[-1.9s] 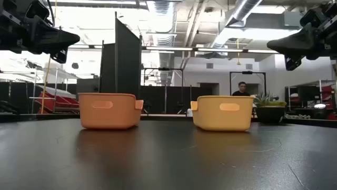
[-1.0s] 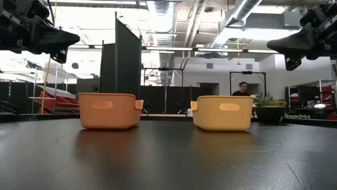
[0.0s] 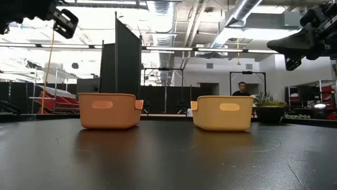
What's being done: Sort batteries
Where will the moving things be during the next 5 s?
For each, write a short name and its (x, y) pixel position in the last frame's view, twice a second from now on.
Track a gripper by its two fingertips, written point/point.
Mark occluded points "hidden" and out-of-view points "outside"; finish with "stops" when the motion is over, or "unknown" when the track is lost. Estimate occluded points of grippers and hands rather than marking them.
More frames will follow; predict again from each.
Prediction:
right gripper: (267, 44)/(270, 46) (266, 44)/(270, 46) (268, 31)/(271, 34) (271, 18)/(273, 21) (271, 11)/(274, 14) (271, 13)/(274, 16) (270, 15)/(273, 17) (270, 16)/(273, 18) stops

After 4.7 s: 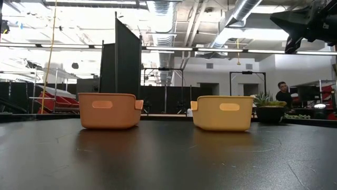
left gripper: outside outside outside (101, 75)/(105, 72) (120, 81)/(122, 79) (96, 73)/(100, 72) outside outside outside outside outside
right gripper: (270, 17)/(273, 20) (270, 18)/(273, 21) (269, 20)/(273, 23) (269, 21)/(272, 24) stops

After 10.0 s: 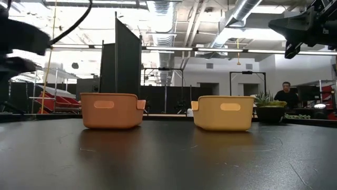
left gripper: outside outside outside (129, 55)/(132, 53) (133, 75)/(134, 73) (135, 88)/(135, 85) outside outside outside outside outside

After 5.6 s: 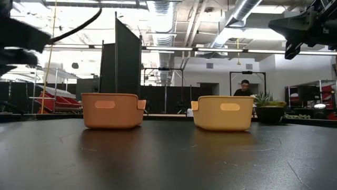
left gripper: outside (96, 73)/(102, 71) (123, 80)/(125, 78) (126, 60)/(128, 58) (126, 63)/(128, 61) (125, 66)/(128, 64) (127, 67)/(129, 65) stops
right gripper: (269, 24)/(272, 26) (269, 24)/(272, 26) (267, 27)/(271, 30) (270, 31)/(273, 34) (300, 67)/(299, 67) (330, 103)/(324, 100) outside outside outside (336, 119)/(326, 116) (310, 108)/(301, 106)

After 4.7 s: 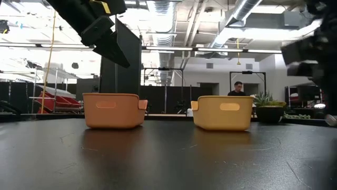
right gripper: (336, 119)/(326, 116) (292, 100)/(283, 99) (248, 81)/(240, 81) (274, 66)/(259, 71) outside outside outside outside outside outside outside

